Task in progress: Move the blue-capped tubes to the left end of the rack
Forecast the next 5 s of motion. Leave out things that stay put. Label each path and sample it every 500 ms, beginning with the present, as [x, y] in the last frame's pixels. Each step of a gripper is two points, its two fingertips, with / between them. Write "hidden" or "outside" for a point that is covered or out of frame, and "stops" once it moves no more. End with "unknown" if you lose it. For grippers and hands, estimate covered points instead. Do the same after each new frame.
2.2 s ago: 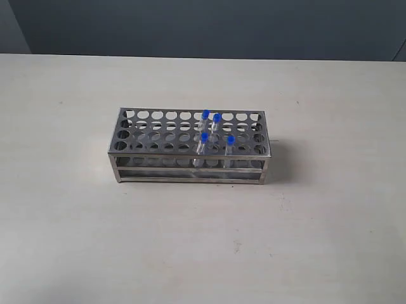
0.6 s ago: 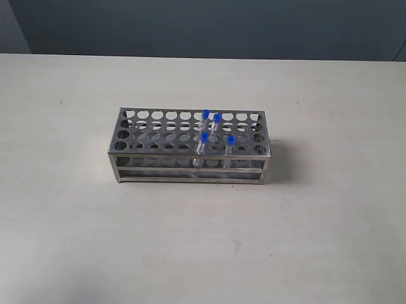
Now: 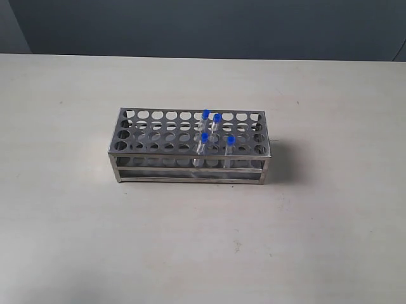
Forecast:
blue-capped clear test tube: [215, 129] [215, 129] [215, 129] [215, 129] [215, 129] [215, 129] [215, 129] [216, 118] [194, 85] [158, 72] [134, 93]
robot's right gripper: outside [287, 59]/[297, 53] [239, 125]/[259, 106] [221, 105]/[243, 86] [212, 109]/[233, 92] [207, 127]/[227, 110] [207, 126]/[227, 110] [213, 116]/[219, 111] [205, 64]/[211, 58] [129, 66]/[135, 60] [125, 82]/[130, 76]

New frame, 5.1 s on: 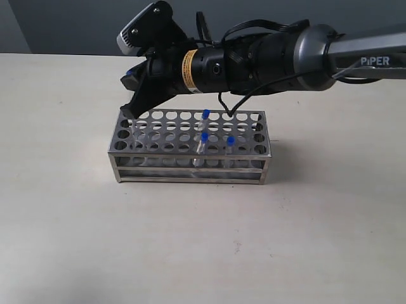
blue-capped clear test tube: [131, 96] [132, 100] [132, 104] [127, 93] [117, 74] [107, 54] [133, 73] [151, 93] [148, 110] [126, 41] [168, 24]
robot's right gripper: [125, 82]/[131, 76] [125, 83]/[131, 77] [125, 89]/[130, 83] [130, 100]/[135, 94] [115, 82]/[121, 76] [107, 40]/[114, 35] [113, 57]/[120, 53] [144, 85]/[150, 81] [149, 96]/[155, 90] [132, 38]/[139, 33] [174, 9]/[181, 4]

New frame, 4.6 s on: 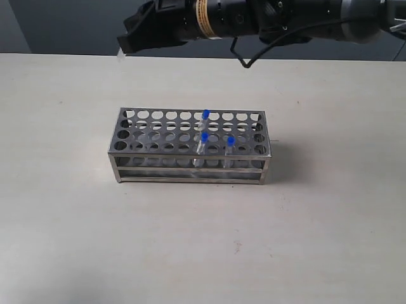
blue-capped clear test tube: [126, 41] [179, 20] [136, 47] [132, 56] [112, 13] [155, 95] [141, 81] [136, 94] [131, 107] [129, 110] [125, 115]
robot's right gripper: [130, 26]/[137, 21] [182, 7]/[189, 2] [142, 35]/[146, 28] [135, 42]/[141, 39] outside [160, 84]/[166, 80] [142, 71]/[150, 66] [131, 82]/[138, 76] [123, 97]/[128, 90] [118, 100]/[124, 93] [115, 104]/[121, 97]

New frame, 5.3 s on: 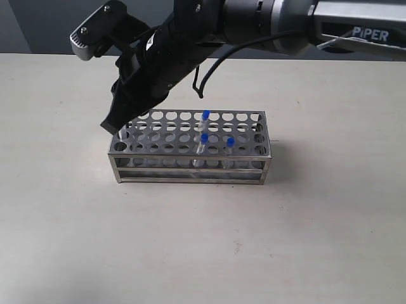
blue-capped clear test tube: [123, 117] [123, 123] [126, 136] stops
blue-capped clear test tube: [203, 124] [203, 124] [203, 124] [203, 124] [203, 124] [203, 124] [203, 124] [203, 120] [199, 108] [153, 83] [129, 95]
robot's right gripper: [116, 111]/[121, 104] [116, 119]/[122, 112] [113, 130]/[119, 123] [113, 103]/[126, 87] [198, 70]/[213, 60] [204, 107]/[224, 91] [198, 119]/[219, 102] [201, 118]/[207, 114] [202, 96]/[207, 91] [139, 56]/[145, 50] [122, 77]/[128, 71]

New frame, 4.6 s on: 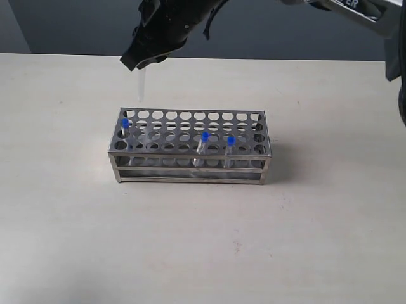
blue-capped clear test tube: [141, 80] [126, 99] [129, 108] [131, 115] stops
robot's right gripper: [137, 61]/[143, 56] [120, 79]/[126, 74] [125, 88]/[131, 82] [123, 104]/[132, 96] [124, 43]/[141, 29] [228, 12]/[228, 12] [243, 29]/[243, 29] outside outside [274, 73]/[276, 72] [225, 149]/[240, 132]

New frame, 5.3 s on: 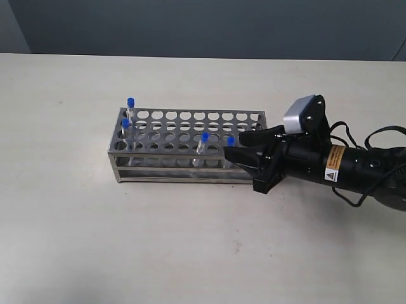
blue-capped clear test tube: [229, 153] [229, 153] [232, 136] [206, 53] [127, 76] [116, 94] [117, 102] [121, 109] [123, 117] [126, 123] [127, 125]
robot's right gripper: [225, 151]/[240, 135] [210, 147]/[223, 134] [218, 121]/[222, 117] [183, 30]/[189, 25] [110, 61]/[115, 55] [90, 80]/[95, 74] [94, 87]/[99, 81] [102, 93]/[106, 87] [104, 109]/[112, 100] [137, 51]/[147, 42] [176, 102]/[198, 82]

